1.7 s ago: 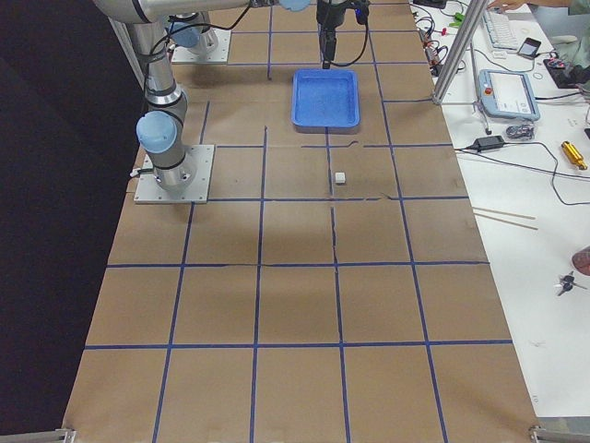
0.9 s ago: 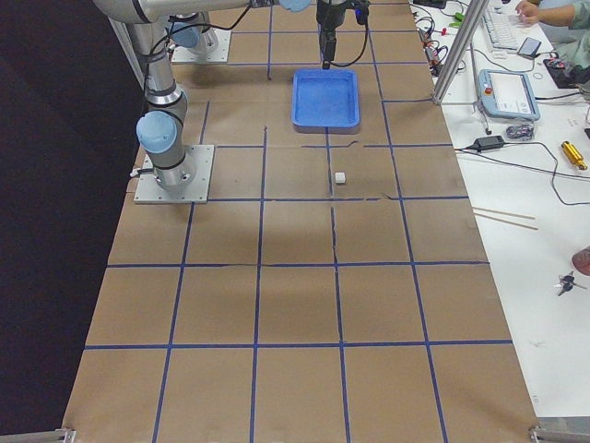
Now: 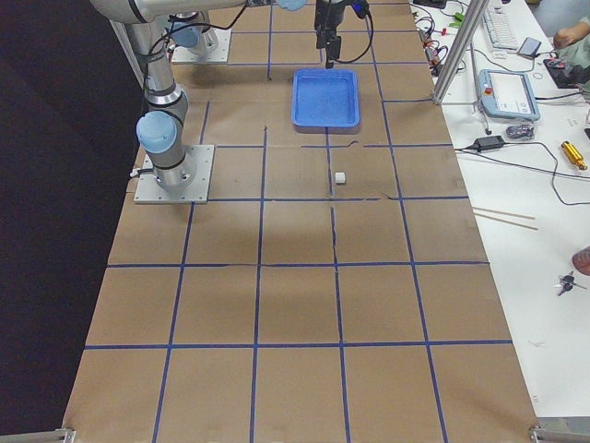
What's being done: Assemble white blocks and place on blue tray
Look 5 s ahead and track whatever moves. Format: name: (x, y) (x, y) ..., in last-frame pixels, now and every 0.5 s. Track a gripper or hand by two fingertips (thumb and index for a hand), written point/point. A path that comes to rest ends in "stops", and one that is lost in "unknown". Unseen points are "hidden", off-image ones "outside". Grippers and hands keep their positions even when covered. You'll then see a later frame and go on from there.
robot's left gripper: outside outside outside outside/(323, 0) outside outside/(330, 6) (347, 15)/(330, 17) (341, 26)/(324, 27) (337, 32)/(319, 31) (332, 35)/(316, 33) (331, 35)/(317, 34)
robot's right gripper: (321, 50)/(327, 68) (318, 61)/(338, 75) (324, 87)/(353, 94) (329, 114)/(360, 114) (335, 134)/(364, 130) (332, 154)/(359, 151) (324, 170)/(349, 168) (326, 180)/(351, 179) (327, 185)/(351, 184) (328, 182)/(352, 181) (328, 179)/(352, 178)

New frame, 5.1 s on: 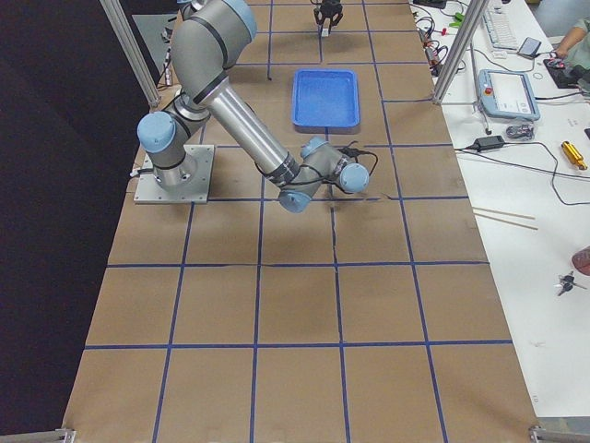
white block: (325, 32) (331, 36) (336, 40) (341, 44) (334, 63) (327, 84) hidden hidden hidden hidden hidden
robot's left gripper: (329, 35)/(320, 34) (332, 31)/(325, 31) (341, 32)/(334, 32) (344, 45)/(337, 45) (337, 70)/(329, 69) (328, 88)/(320, 87) (328, 97)/(321, 97) (331, 97)/(318, 96) (336, 81)/(317, 80) (335, 39)/(316, 41) (328, 16)/(310, 20)
robot's right gripper: (328, 179)/(352, 178) (332, 179)/(347, 178) (336, 178)/(345, 178) (340, 168)/(350, 167) (341, 143)/(351, 142) (338, 140)/(348, 139) (331, 140)/(341, 139) (324, 132)/(334, 131) (320, 127)/(329, 126) (319, 119)/(328, 118) (318, 107)/(327, 106)

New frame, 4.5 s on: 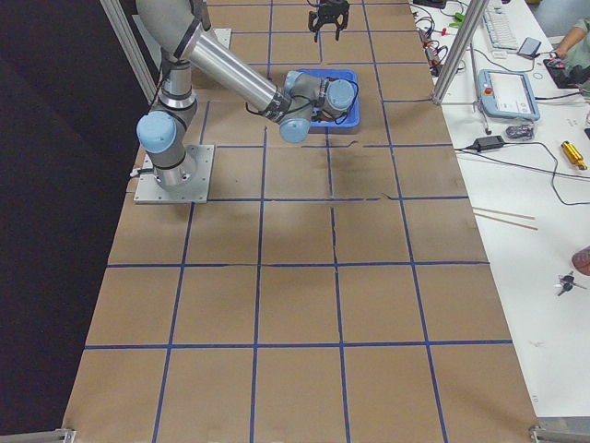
robot's left gripper: (335, 42)/(316, 44) (328, 17)/(310, 21) (329, 2)/(316, 10) outside/(322, 1) outside outside stops
robot's right gripper: (319, 119)/(328, 118) (319, 107)/(327, 106) (320, 106)/(328, 105) (322, 106)/(331, 106) (321, 100)/(330, 100) (319, 100)/(327, 100) stops

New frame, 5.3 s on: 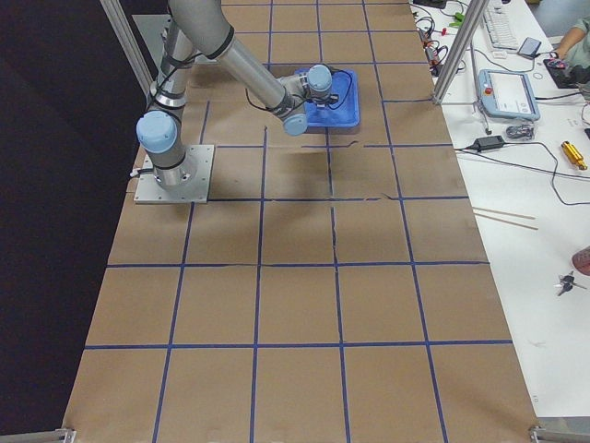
human hand: (556, 52)/(551, 54) (553, 44)/(548, 45) (551, 37)/(545, 36) (549, 32)/(543, 30) (550, 32)/(545, 31) (550, 33)/(545, 32) stops
robot's right gripper: (317, 103)/(325, 104) (317, 103)/(325, 103) (317, 103)/(325, 104) (317, 103)/(325, 104) (317, 103)/(325, 104) (315, 102)/(327, 103) (315, 99)/(332, 100) (322, 94)/(343, 96) (323, 91)/(345, 94) (321, 84)/(344, 90) (322, 76)/(343, 86)

